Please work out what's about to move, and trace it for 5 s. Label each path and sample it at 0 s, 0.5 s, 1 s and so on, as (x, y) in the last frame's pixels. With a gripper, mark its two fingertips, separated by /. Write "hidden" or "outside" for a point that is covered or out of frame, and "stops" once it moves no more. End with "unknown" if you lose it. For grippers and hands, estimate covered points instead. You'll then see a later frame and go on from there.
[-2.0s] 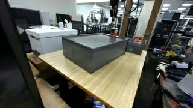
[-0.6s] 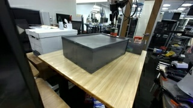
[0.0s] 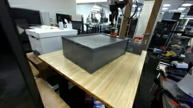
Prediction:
gripper: (116, 21)/(112, 25) (111, 22)/(108, 26) (110, 25)/(108, 28) (112, 23)/(111, 26) (115, 23)/(114, 26) (119, 24)/(118, 26) (122, 25)/(121, 26) (124, 24)/(124, 24) (125, 23)/(125, 21) (126, 24)/(126, 21) (123, 25)/(122, 22)

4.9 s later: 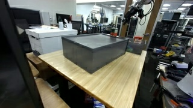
gripper: (124, 25)/(123, 22) (121, 27)/(120, 24) (119, 30)/(117, 27) (119, 31)/(116, 28) (121, 31)/(117, 29) (119, 34)/(114, 32) (118, 37)/(114, 35) (119, 39)/(114, 37) (117, 39)/(115, 38) (115, 37)/(114, 37) (113, 33)/(113, 33)

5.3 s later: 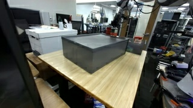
red mug: (109, 31) (113, 31) (116, 30) (121, 28) (126, 26) (128, 22) (128, 19) (128, 16) (127, 15) (125, 15) (121, 17)
gripper: (112, 30)/(112, 30) (114, 28)/(114, 28) (119, 28)/(119, 28) (126, 27)/(125, 27) (129, 24)/(129, 24) (131, 19)/(131, 19) (130, 15)/(130, 15) (131, 13)/(131, 12) (129, 12)/(129, 12) (127, 13)/(127, 12) (123, 14)/(123, 14)

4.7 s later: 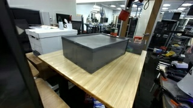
red mug: (124, 16) (119, 18) (116, 21) (116, 22) (116, 22) (116, 23) (116, 24) stops
gripper: (126, 13)/(126, 13) (121, 15)/(121, 15) (118, 19)/(118, 18) (118, 19)/(118, 19) (118, 20)/(118, 20) (118, 21)/(118, 20) (118, 21)/(118, 21) (118, 22)/(118, 21) (118, 21)/(118, 19) (120, 18)/(120, 15) (122, 20)/(121, 17)

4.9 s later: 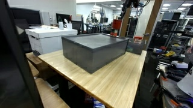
red mug: (117, 24) (119, 30) (121, 36) hidden hidden hidden hidden hidden hidden hidden hidden
gripper: (122, 20)/(121, 17) (122, 24)/(121, 22) (123, 26)/(123, 24) (123, 26)/(123, 24) (123, 26)/(123, 24) (123, 26)/(123, 24) (123, 26)/(123, 24) (123, 26)/(123, 24) (125, 27)/(124, 25) (127, 28)/(125, 27) (126, 30)/(123, 29)

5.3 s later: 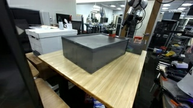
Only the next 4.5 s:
gripper: (125, 31)/(122, 30) (122, 33)/(119, 32) (121, 35)/(118, 34) (121, 37)/(118, 36) (121, 38)/(118, 37) (120, 38)/(117, 38) (119, 38)/(117, 39) (119, 38)/(117, 39) (119, 39)/(117, 40) (121, 39)/(120, 39)

